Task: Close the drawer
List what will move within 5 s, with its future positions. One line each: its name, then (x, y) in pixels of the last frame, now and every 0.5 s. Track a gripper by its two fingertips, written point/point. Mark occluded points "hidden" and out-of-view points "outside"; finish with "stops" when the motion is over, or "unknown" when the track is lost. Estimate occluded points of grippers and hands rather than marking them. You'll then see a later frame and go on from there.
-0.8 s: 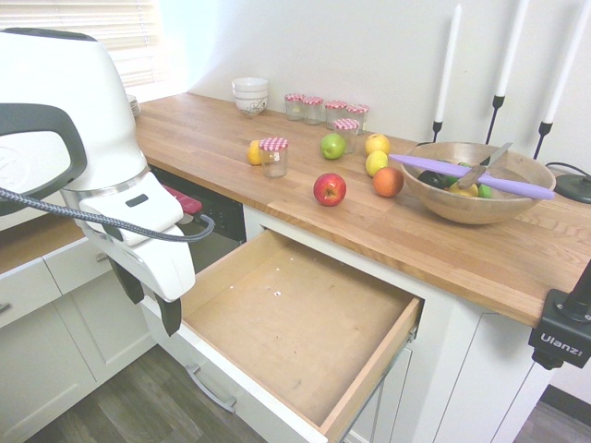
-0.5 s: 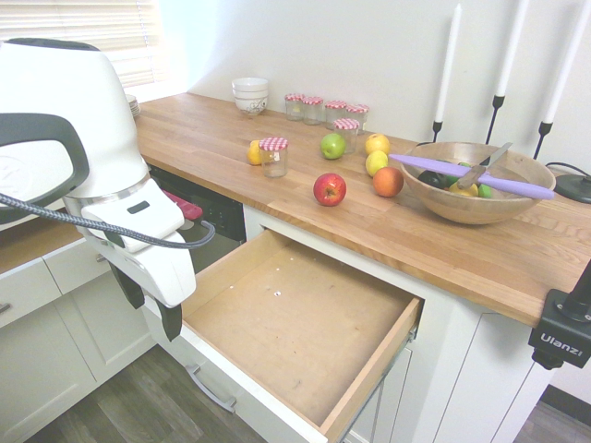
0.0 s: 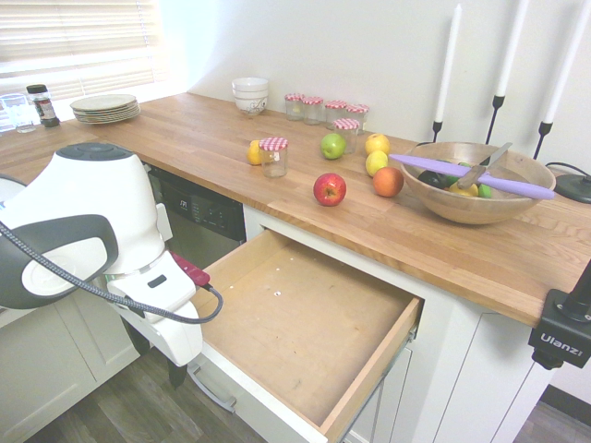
white wooden drawer with metal handle: (280, 337) (280, 337) (280, 337) (280, 337) (282, 336) (292, 332) (302, 328) (317, 317) (329, 305) (333, 300) (334, 298)
gripper: (179, 380)/(148, 351) (182, 420)/(154, 390) (205, 429)/(177, 400) (206, 423)/(183, 400) (199, 417)/(189, 407) (205, 405)/(204, 404) (226, 384)/(226, 383) (259, 341)/(259, 341) (281, 315)/(281, 315) (296, 306)/(296, 306) (301, 288)/(301, 288)

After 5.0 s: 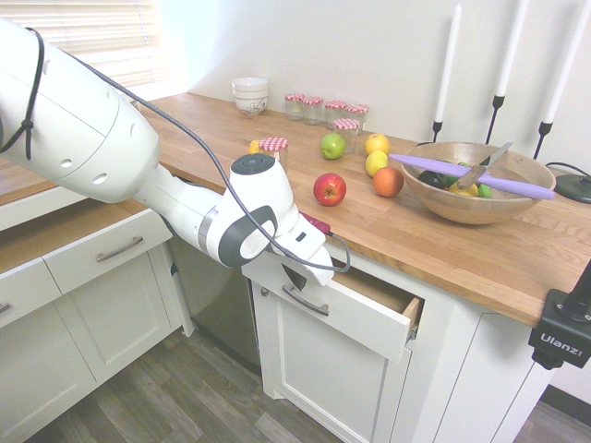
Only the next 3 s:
white wooden drawer with metal handle: (334, 298) (336, 297) (337, 295) (339, 293) (341, 291) stops
gripper: (301, 288)/(301, 288) (286, 287)/(286, 287) (289, 312)/(289, 312) (309, 303)/(309, 303) (315, 297)/(315, 297) (328, 286)/(328, 286) (305, 299)/(305, 299)

